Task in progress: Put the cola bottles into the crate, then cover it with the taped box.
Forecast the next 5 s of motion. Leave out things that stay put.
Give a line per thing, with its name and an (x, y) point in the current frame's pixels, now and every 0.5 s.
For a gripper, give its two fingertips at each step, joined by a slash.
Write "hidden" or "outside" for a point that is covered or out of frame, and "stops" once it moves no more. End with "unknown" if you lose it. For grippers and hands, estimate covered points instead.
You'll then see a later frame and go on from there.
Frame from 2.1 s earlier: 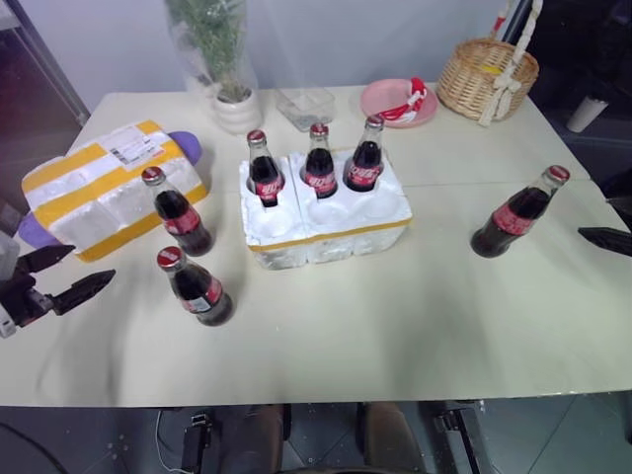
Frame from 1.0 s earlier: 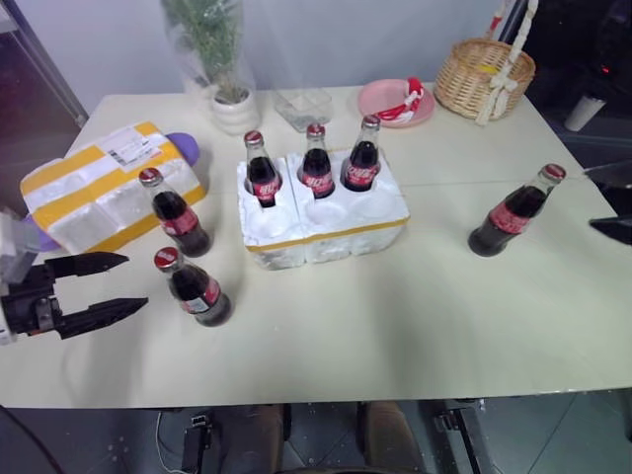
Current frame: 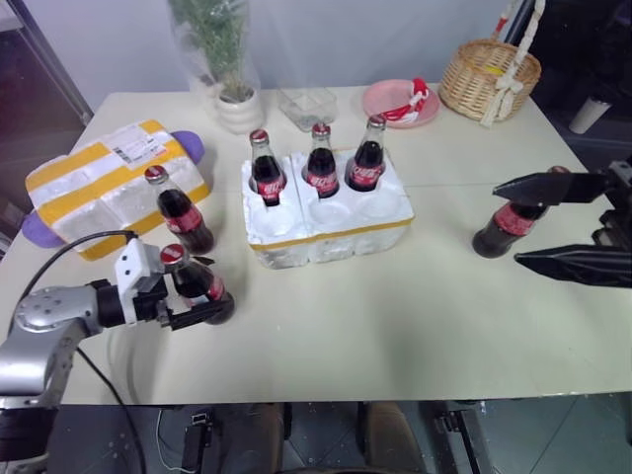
glass cola bottle: (196, 287) (227, 236) (271, 183) (324, 158) (333, 179) (330, 194) stops
glass cola bottle: (180, 213) (180, 213) (180, 213) (180, 213) (180, 213) (180, 213) (180, 213) (180, 213) (181, 213) (185, 211) (223, 137)
left gripper: (214, 262)/(231, 303) (250, 235)/(264, 264) (294, 192)/(310, 221) (338, 160)/(357, 194) (345, 179)/(359, 202) (288, 176)/(299, 212) (174, 197)/(176, 237) (142, 207)/(167, 238) (181, 203)/(200, 229) (195, 207)/(213, 226) (238, 143)/(256, 167)
right gripper: (492, 192)/(513, 257) (484, 190)/(497, 248) (479, 190)/(484, 243) (481, 193)/(481, 243) (482, 195)/(478, 242) (475, 192)/(469, 237) (471, 190)/(466, 231) (468, 184)/(461, 225) (470, 177)/(461, 218) (468, 181)/(458, 219) (468, 187)/(459, 226)

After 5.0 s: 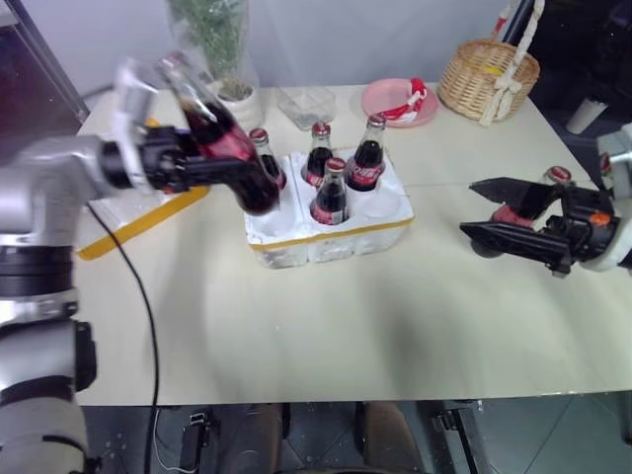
glass cola bottle: (223, 137) (273, 199) (270, 206) stops
glass cola bottle: (517, 214) (517, 214) (517, 214) (517, 214) (517, 214) (519, 178) (482, 137) (387, 171) (379, 188) stops
left gripper: (238, 143)/(256, 167) (279, 196)/(295, 229) (221, 173)/(225, 215) (220, 209)/(225, 255) (229, 209)/(235, 257) (230, 204)/(237, 252) (231, 201)/(240, 248) (232, 200)/(243, 246) (205, 204)/(224, 247) (49, 226)/(90, 268) outside
right gripper: (468, 187)/(459, 226) (476, 191)/(463, 229) (510, 216)/(486, 251) (533, 234)/(499, 249) (525, 210)/(493, 219) (512, 169)/(483, 181) (472, 131)/(445, 147) (380, 170)/(355, 190) (389, 165)/(362, 195) (496, 171)/(480, 205) (513, 157)/(494, 188)

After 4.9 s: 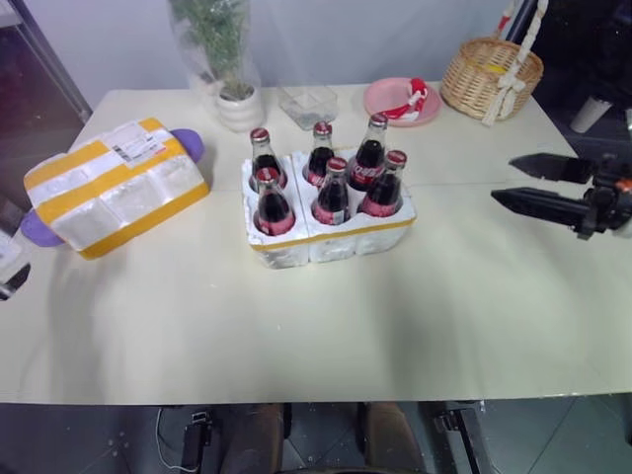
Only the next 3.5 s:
white foam box with yellow tape: (114, 189) (114, 189) (115, 180) (121, 151) (220, 98) (300, 102) (315, 133) (319, 168)
left gripper: outside (28, 227)/(45, 243) (33, 208)/(46, 225) (39, 192)/(48, 205) (87, 113)/(98, 134) (164, 112)/(173, 135) (172, 136)/(190, 177) (148, 148)/(179, 214)
right gripper: (509, 162)/(491, 194) (530, 136)/(508, 164) (538, 145)/(515, 169) (554, 164)/(530, 188) (538, 175)/(511, 197) (519, 177)/(492, 197) (516, 175)/(489, 193) (515, 175)/(488, 194)

